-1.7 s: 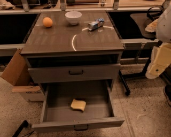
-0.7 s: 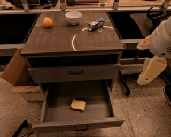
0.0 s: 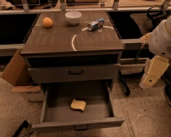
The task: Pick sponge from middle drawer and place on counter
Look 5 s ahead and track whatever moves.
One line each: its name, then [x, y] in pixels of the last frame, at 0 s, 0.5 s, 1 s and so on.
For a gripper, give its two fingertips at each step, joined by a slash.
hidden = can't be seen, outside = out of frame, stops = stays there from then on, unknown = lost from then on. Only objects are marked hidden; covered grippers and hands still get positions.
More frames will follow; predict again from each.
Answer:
robot gripper with yellow fingers: [143, 86]/[141, 40] [136, 91]/[134, 48] [127, 100]/[126, 60] [119, 108]/[120, 70] [115, 112]/[116, 75] [105, 116]/[108, 81] [95, 120]/[100, 87] [88, 123]/[95, 91] [85, 122]/[92, 93] [80, 120]/[88, 94] [77, 119]/[85, 95]

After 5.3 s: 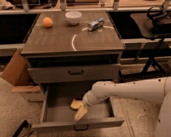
yellow sponge: [78, 105] [78, 105] [78, 105] [78, 105] [78, 105] [78, 105] [77, 106] [76, 105] [75, 104] [74, 104] [73, 104]
robot gripper with yellow fingers: [76, 119]/[84, 96] [75, 117]/[83, 94] [75, 115]/[82, 92] [74, 114]/[81, 94] [74, 114]/[80, 96] [74, 113]/[79, 98] [75, 111]/[77, 102] [74, 110]/[76, 100] [72, 109]/[75, 99] [71, 109]/[74, 98] [70, 109]/[73, 98]

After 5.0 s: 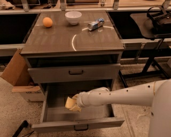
yellow sponge: [73, 104] [71, 98] [68, 92] [67, 86] [66, 81] [66, 69] [67, 56] [69, 47] [69, 43] [70, 38] [74, 33]
robot gripper with yellow fingers: [70, 109]/[73, 98] [68, 104]/[69, 91] [66, 98]/[65, 84] [65, 92]/[63, 78] [64, 88]/[62, 73] [65, 76]/[62, 60] [66, 63]/[63, 47] [67, 54]/[65, 38] [67, 50]/[66, 34] [68, 45]/[68, 30] [72, 40]/[72, 26]

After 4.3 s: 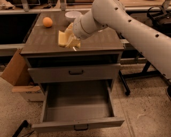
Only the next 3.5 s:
yellow sponge: [69, 40] [73, 35] [77, 30] [79, 29] [80, 34] [81, 39] stops
robot gripper with yellow fingers: [67, 47]/[66, 31] [71, 42]/[71, 27] [74, 36]/[75, 23] [77, 33]/[79, 22] [77, 36]/[79, 26] [77, 40]/[80, 27] [78, 41]/[83, 22] [80, 39]/[85, 19]

